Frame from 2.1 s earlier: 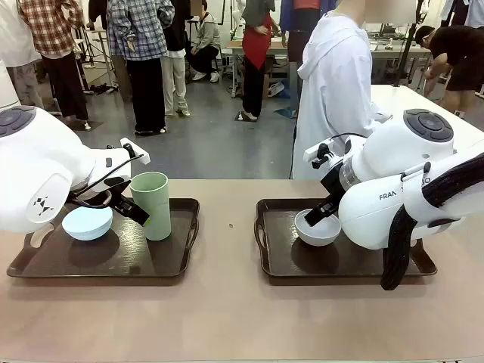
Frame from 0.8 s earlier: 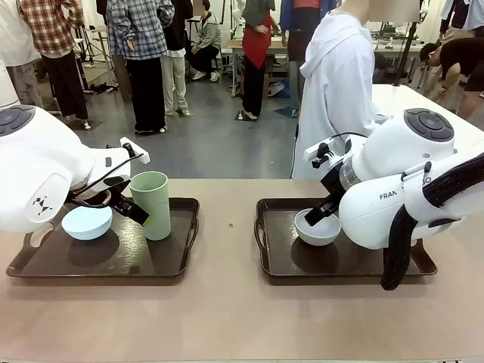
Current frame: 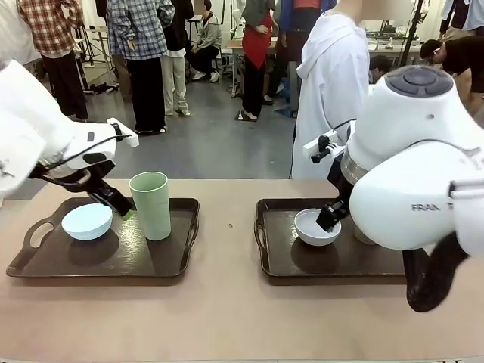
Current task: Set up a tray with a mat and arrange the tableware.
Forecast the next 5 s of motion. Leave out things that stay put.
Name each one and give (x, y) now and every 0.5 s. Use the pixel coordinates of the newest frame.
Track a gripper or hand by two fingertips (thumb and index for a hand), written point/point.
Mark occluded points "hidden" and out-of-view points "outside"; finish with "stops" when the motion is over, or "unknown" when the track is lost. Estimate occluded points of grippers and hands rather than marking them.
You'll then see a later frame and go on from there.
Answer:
beige cloth mat: hidden hidden hidden (381, 109) (368, 118) (340, 126) (311, 135) (308, 145) (322, 155) (329, 161) (327, 161)
hand on the left: outside outside outside (386, 112)/(391, 118) (363, 119)/(366, 124) (327, 125)/(330, 131) (291, 130)/(288, 136) (285, 136)/(281, 142) (297, 144)/(292, 150) (304, 148)/(297, 154) (303, 146)/(296, 153)
hand on the right: outside outside outside (377, 99)/(384, 101) (365, 105)/(372, 107) (340, 112)/(346, 113) (323, 122)/(331, 123) (328, 132)/(337, 136) (345, 142)/(353, 147) (354, 148)/(362, 154) (352, 148)/(360, 154)
robot's left gripper: (126, 216)/(100, 198) (86, 235)/(58, 214) (87, 235)/(61, 215) (79, 194)/(66, 196) (23, 174)/(19, 193) outside outside stops
robot's right gripper: (357, 206)/(328, 227) (397, 227)/(360, 253) (387, 223)/(354, 248) (415, 212)/(385, 210) (466, 218)/(444, 192) outside outside outside stops

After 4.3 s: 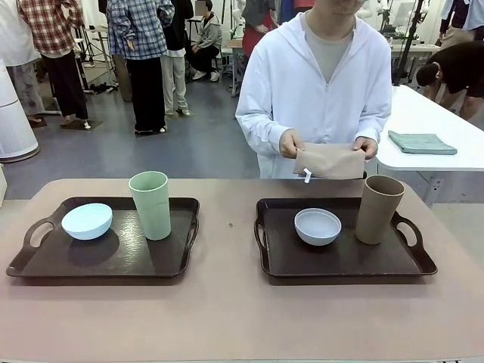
beige cloth mat: (330, 161) (328, 161) (325, 160) (317, 159) (304, 158) (291, 157) (309, 154) (311, 155) (308, 156) stops
hand on the left: (304, 148)/(298, 154) (303, 147)/(297, 153) (302, 146)/(295, 152) (301, 141)/(295, 148) (299, 134)/(295, 141) (298, 128)/(296, 135) (312, 121)/(311, 129) (316, 119)/(318, 130) (317, 121)/(318, 131) (315, 124)/(315, 133) (314, 125)/(312, 135)
hand on the right: (355, 148)/(363, 154) (352, 148)/(361, 154) (350, 148)/(359, 154) (342, 144)/(348, 150) (328, 140)/(330, 145) (315, 135)/(312, 140) (315, 124)/(318, 133) (316, 119)/(321, 132) (316, 121)/(320, 132) stops
robot's left gripper: outside outside outside outside outside (62, 93)/(36, 109) (144, 129)/(108, 133) (166, 141)/(128, 142) (165, 139)/(128, 140) (227, 133)/(190, 129) (257, 152)/(222, 143)
robot's right gripper: outside outside outside outside outside outside (473, 181)/(478, 184) (471, 186)/(476, 189) (470, 183)/(475, 190) (443, 177)/(453, 198) (409, 183)/(419, 205)

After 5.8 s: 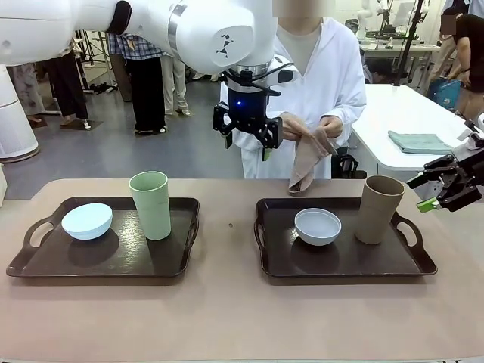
beige cloth mat: (310, 157) (309, 157) (321, 150) (323, 147) (314, 157) (299, 157) (302, 145) (303, 144) (304, 143) stops
hand on the left: (308, 132)/(302, 138) (276, 141)/(272, 146) (262, 126)/(258, 132) (266, 128)/(263, 134) (287, 132)/(284, 138) (299, 122)/(297, 129) (309, 105)/(309, 113) (308, 108)/(309, 115) (307, 110)/(309, 117) (306, 111)/(308, 118) (294, 107)/(294, 114)
hand on the right: (320, 125)/(322, 132) (343, 124)/(348, 131) (372, 124)/(381, 127) (369, 136)/(378, 139) (349, 149)/(353, 156) (331, 134)/(329, 145) (320, 104)/(317, 113) (322, 108)/(319, 117) (324, 112)/(321, 121) (326, 114)/(324, 123) (333, 111)/(333, 118)
robot's left gripper: (264, 158)/(230, 147) (278, 160)/(244, 146) (298, 183)/(266, 170) (304, 188)/(271, 177) (304, 189)/(271, 178) (306, 194)/(273, 183) (306, 205)/(273, 196) (307, 212)/(273, 205) (309, 223)/(275, 215) (308, 225)/(274, 219) (307, 226)/(273, 221)
robot's right gripper: (410, 187)/(419, 208) (419, 190)/(430, 208) (407, 188)/(415, 203) (395, 193)/(403, 209) (394, 195)/(403, 211) (390, 206)/(401, 223) (387, 211)/(398, 229) (380, 215)/(391, 234) (373, 215)/(381, 233) (368, 212)/(372, 230) (363, 212)/(367, 230)

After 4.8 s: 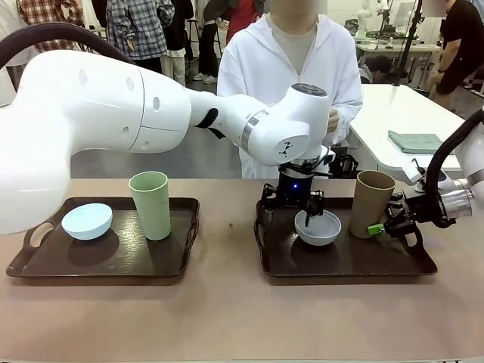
white bowl: (318, 227) (318, 227) (317, 226) (315, 224) (314, 223) (313, 199) (312, 167) stops
brown cup: (371, 204) (371, 204) (370, 206) (370, 206) (373, 204) (397, 182) (422, 155) stops
beige cloth mat: (306, 141) (306, 140) (306, 133) (303, 127) (304, 112) (301, 109) (306, 119) (315, 144) (325, 181) (334, 204) (342, 227)
hand on the left: (303, 110)/(305, 116) (280, 104)/(277, 110) (251, 96)/(247, 101) (242, 85)/(243, 92) (241, 57)/(246, 68) (240, 57)/(245, 69) (242, 74)/(246, 84) (252, 101)/(253, 111) (263, 156)/(260, 165) (267, 196)/(265, 205) (270, 237)/(270, 245)
hand on the right: (327, 113)/(326, 122) (340, 109)/(343, 112) (364, 97)/(362, 104) (374, 76)/(368, 84) (373, 50)/(367, 60) (371, 46)/(365, 57) (378, 63)/(372, 72) (391, 102)/(389, 110) (406, 159)/(410, 168) (423, 199)/(426, 211) (440, 240)/(442, 253)
robot's left gripper: (307, 225)/(273, 220) (307, 226)/(273, 221) (292, 226)/(287, 225) (295, 226)/(286, 225) (294, 223)/(293, 223) (290, 196)/(289, 196) (285, 160)/(283, 160) stops
robot's right gripper: (365, 212)/(369, 230) (360, 212)/(365, 230) (358, 214)/(362, 229) (357, 220)/(357, 223) (359, 213)/(364, 228) (383, 194)/(391, 209) (403, 162)/(412, 180) (401, 168)/(409, 185) stops

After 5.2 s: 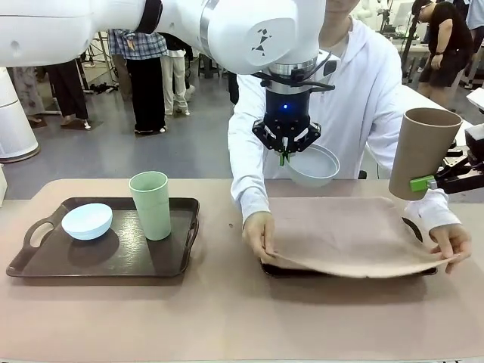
white bowl: (312, 166) (312, 166) (312, 166) (312, 166) (311, 179) (308, 195) (306, 211) (306, 215) (307, 217) stops
brown cup: (423, 154) (423, 154) (423, 154) (423, 154) (413, 165) (401, 180) (390, 195) (385, 201) (382, 204) (378, 209) (373, 214)
beige cloth mat: (346, 237) (345, 252) stops
hand on the left: (271, 253)/(272, 262) (258, 213)/(257, 227) (258, 195)/(252, 205) (263, 170)/(262, 177) outside outside outside outside outside outside (333, 177)/(335, 182)
hand on the right: (447, 256)/(448, 270) (410, 219)/(417, 230) (382, 197)/(392, 196) (355, 168)/(360, 174) outside outside outside outside outside outside outside
robot's left gripper: (287, 163)/(285, 163) (287, 163)/(285, 163) (287, 163)/(285, 163) (287, 163)/(285, 163) (287, 163)/(285, 163) (287, 183)/(285, 183) (284, 214)/(282, 214) (285, 215)/(283, 215) (284, 217)/(283, 217) (287, 221)/(286, 221) (288, 221)/(287, 221)
robot's right gripper: (401, 167)/(409, 185) (401, 167)/(409, 185) (401, 167)/(409, 185) (401, 167)/(409, 185) (401, 167)/(409, 185) (388, 190)/(397, 208) (371, 205)/(378, 225) (371, 205)/(376, 225) (368, 211)/(374, 230) (362, 218)/(368, 236) (360, 220)/(367, 240)

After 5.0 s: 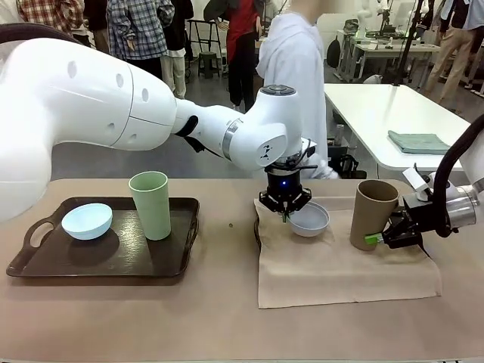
teal cloth mat: (421, 143) (421, 143) (421, 143) (421, 143) (418, 143) (415, 143) (395, 142) (370, 140) (346, 139) (291, 144) (230, 147)
hand on the left: (333, 177)/(335, 182) (409, 137)/(409, 141) (428, 140)/(431, 144) (430, 141)/(434, 146) (422, 142)/(427, 146) (415, 142)/(420, 147) (391, 140)/(395, 146) (362, 138)/(366, 145) (334, 136)/(337, 144) (276, 136)/(274, 143) (214, 132)/(207, 138)
hand on the right: outside (355, 111)/(358, 116) (384, 118)/(388, 123) (404, 123)/(410, 124) (397, 121)/(403, 124) (389, 119)/(396, 125) (376, 120)/(382, 125) (362, 123)/(367, 126) (347, 125)/(352, 127) (301, 133)/(307, 138) (249, 140)/(256, 150)
robot's left gripper: (288, 221)/(287, 221) (298, 220)/(277, 221) (303, 218)/(269, 219) (301, 208)/(265, 206) (284, 179)/(245, 171) (268, 148)/(226, 141) (264, 148)/(222, 141) (265, 148)/(222, 141) (265, 148)/(222, 141) (264, 144)/(221, 139) (193, 129)/(151, 132)
robot's right gripper: (360, 220)/(367, 240) (361, 219)/(368, 241) (374, 220)/(381, 241) (408, 212)/(411, 231) (423, 179)/(411, 195) (440, 162)/(416, 180) (439, 160)/(416, 177) (440, 161)/(416, 178) (439, 161)/(416, 178) (440, 161)/(416, 178) (463, 167)/(437, 181)

